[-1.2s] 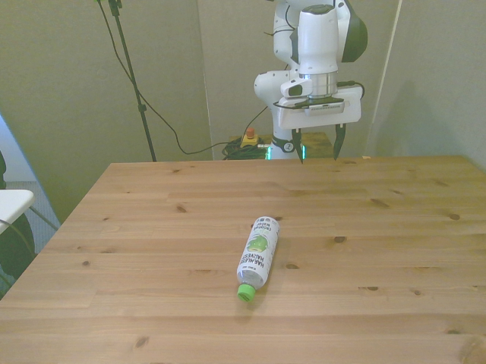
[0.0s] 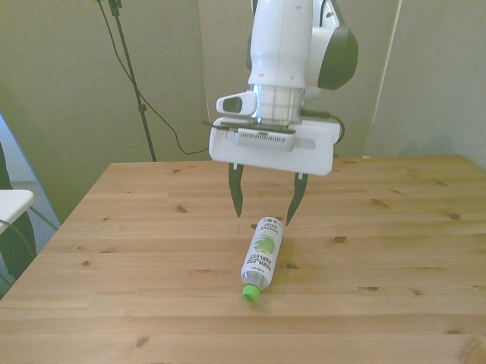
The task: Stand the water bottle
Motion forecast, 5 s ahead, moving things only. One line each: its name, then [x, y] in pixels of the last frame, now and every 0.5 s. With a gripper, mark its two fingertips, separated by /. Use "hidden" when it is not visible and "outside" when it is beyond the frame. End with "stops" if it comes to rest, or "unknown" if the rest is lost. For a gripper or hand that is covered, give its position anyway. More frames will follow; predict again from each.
white water bottle with green cap: [263, 256] [263, 256] [263, 256] [266, 255] [272, 252] [298, 248] [289, 240] [275, 249] [264, 259] [262, 258] [260, 261]
robot gripper: [238, 217]/[287, 225] [237, 249]/[284, 262] [236, 282]/[281, 299] [241, 291]/[272, 304] [248, 293]/[267, 301] [271, 264]/[292, 273] [258, 227]/[278, 239] [245, 224]/[261, 238] [237, 228]/[250, 243] [238, 224]/[251, 239] [236, 227]/[249, 243]

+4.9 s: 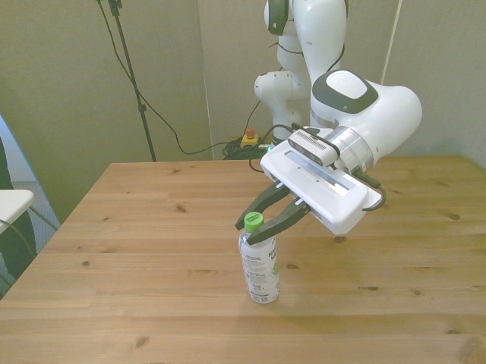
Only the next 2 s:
robot gripper: [237, 227]/[249, 243] [235, 227]/[248, 243] [255, 207]/[278, 226] [275, 187]/[307, 208] [287, 175]/[325, 197]

